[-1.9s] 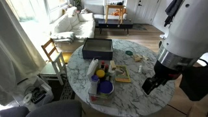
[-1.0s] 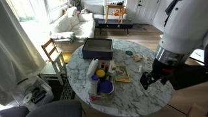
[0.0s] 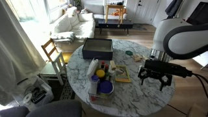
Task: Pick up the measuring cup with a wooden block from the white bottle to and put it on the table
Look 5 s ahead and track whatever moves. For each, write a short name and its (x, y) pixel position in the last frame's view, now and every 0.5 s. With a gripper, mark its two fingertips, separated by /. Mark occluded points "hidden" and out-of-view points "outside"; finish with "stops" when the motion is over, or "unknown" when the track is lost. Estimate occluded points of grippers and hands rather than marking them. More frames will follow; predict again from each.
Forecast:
gripper: (160, 90)/(143, 85) (159, 90)/(142, 84) (151, 89)/(136, 81) (141, 87)/(131, 77) (138, 87)/(130, 76) (131, 79)/(127, 70) (125, 75)/(124, 67) (123, 75)/(123, 67) (122, 75)/(122, 67) (119, 73)/(120, 68) (117, 73)/(119, 69)

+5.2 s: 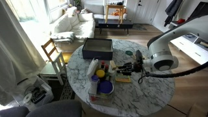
large wooden block: (113, 65) (113, 64) (113, 64) (112, 64) (112, 63) (111, 63) (111, 62) (111, 62) (112, 62) (114, 61) (118, 57)
small wooden block: (113, 67) (113, 67) (113, 66) (112, 66) (112, 66) (112, 65) (111, 65) (111, 64) (112, 64) (114, 63) (117, 59)
translucent measuring cup: (111, 70) (111, 70) (111, 69) (111, 69) (111, 69) (111, 69) (111, 69) (111, 68) (111, 68) (112, 67) (115, 61)
gripper: (117, 73)/(118, 69) (117, 72)/(118, 69) (117, 71)/(118, 69) (117, 71)/(117, 69) (118, 72)/(119, 66) (118, 70)/(118, 68) (117, 70)/(117, 69) (117, 69)/(117, 68) (118, 70)/(118, 68) (120, 69)/(120, 67) (122, 63)/(122, 62)

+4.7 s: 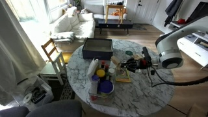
large wooden block: (116, 60) (119, 57) (126, 63) (133, 72) (134, 82) (131, 86) (130, 88) (127, 93) (128, 95) (129, 97) (135, 102)
small wooden block: (115, 62) (118, 59) (124, 65) (132, 74) (132, 84) (130, 88) (129, 90) (126, 94) (126, 96) (127, 98) (128, 100)
translucent measuring cup: (113, 65) (116, 60) (121, 67) (128, 76) (128, 85) (126, 89) (125, 91) (123, 95) (122, 96) (122, 96) (122, 97)
gripper: (121, 67)/(121, 66) (123, 63)/(123, 61) (129, 69)/(129, 67) (137, 76)/(136, 75) (137, 85)/(136, 83) (134, 90)/(133, 88) (134, 90)/(133, 89) (131, 94)/(130, 93) (128, 95)/(127, 93) (127, 95)/(126, 93) (130, 97)/(125, 89)

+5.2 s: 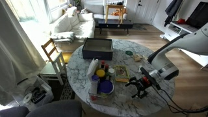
gripper: (132, 98)/(126, 88) (133, 96)/(127, 85) (139, 92)/(131, 82) (139, 93)/(130, 83) (139, 93)/(131, 82) (142, 97)/(135, 85) (148, 108)/(139, 94) (146, 109)/(138, 95) (138, 109)/(132, 95) (131, 106)/(127, 96) (129, 102)/(127, 96)

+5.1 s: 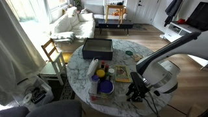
small wooden block: (129, 99) (127, 96) (132, 96) (138, 98) (139, 101) (139, 102) stops
gripper: (128, 101)/(127, 96) (128, 98)/(127, 95) (135, 98)/(134, 94) (143, 102)/(141, 97) (142, 104)/(141, 100) (143, 106)/(142, 101) (144, 107)/(143, 103) (144, 107)/(143, 103) (143, 106)/(142, 102) (142, 107)/(142, 101) (142, 107)/(141, 94)

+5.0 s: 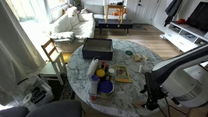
gripper: (142, 107)/(141, 94) (132, 105)/(129, 92) (132, 109)/(127, 96) (131, 109)/(126, 96) (127, 107)/(123, 96) (123, 103)/(121, 97) (121, 99)/(121, 99) (122, 99)/(121, 96) (123, 102)/(121, 93) (119, 102)/(117, 96) (118, 99)/(118, 98)

